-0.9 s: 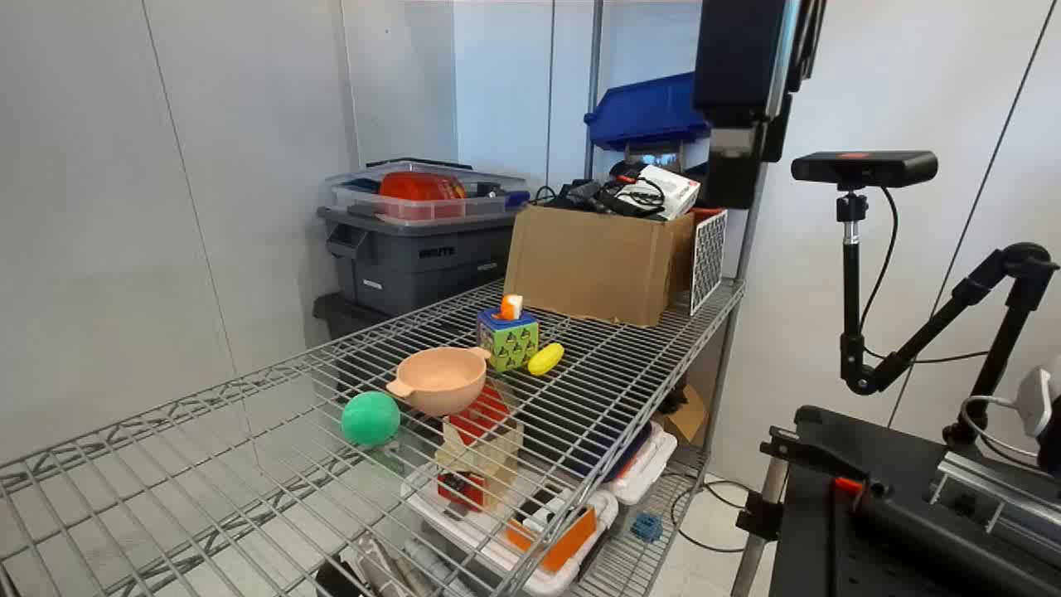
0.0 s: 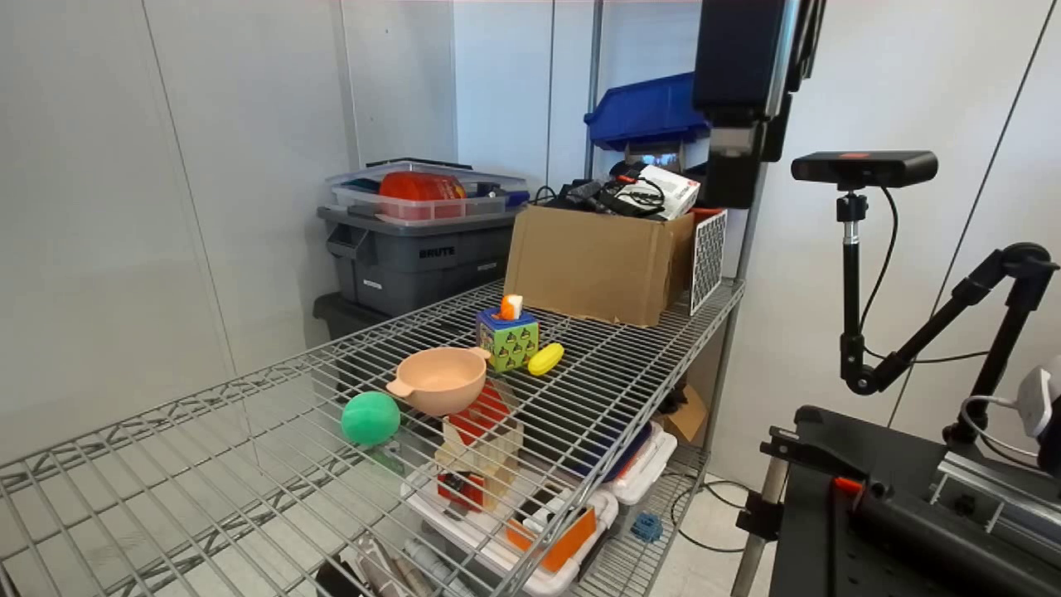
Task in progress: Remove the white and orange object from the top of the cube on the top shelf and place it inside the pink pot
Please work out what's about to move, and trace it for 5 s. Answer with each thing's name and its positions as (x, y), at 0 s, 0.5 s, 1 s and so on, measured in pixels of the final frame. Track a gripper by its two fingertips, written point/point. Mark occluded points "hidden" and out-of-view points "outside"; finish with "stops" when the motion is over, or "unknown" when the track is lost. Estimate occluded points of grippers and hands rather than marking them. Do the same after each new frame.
gripper: (759, 158)/(728, 200) (738, 151)/(691, 181) (600, 91)/(509, 66) (485, 171)/(397, 151) (481, 172)/(417, 149) (530, 215)/(486, 200) (541, 272)/(499, 262) (543, 298)/(498, 293) (549, 300)/(504, 297) (524, 295)/(477, 288) (530, 314)/(483, 308)

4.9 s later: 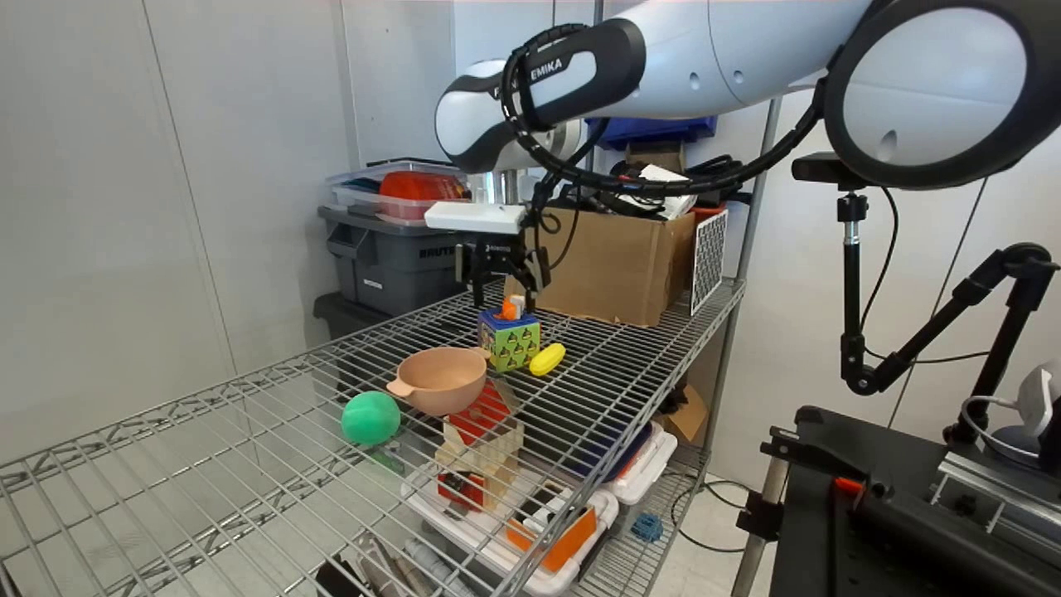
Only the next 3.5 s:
white and orange sushi toy: (514, 307) (492, 305) (471, 302) (450, 303) (452, 350) (454, 364) (447, 371) (436, 380)
gripper: (530, 312)/(482, 305) (521, 320)/(492, 316) (502, 303)/(483, 301) (465, 315)/(443, 315) (470, 359)/(448, 363) (474, 372)/(451, 377) (474, 365)/(437, 372) (478, 357)/(415, 370)

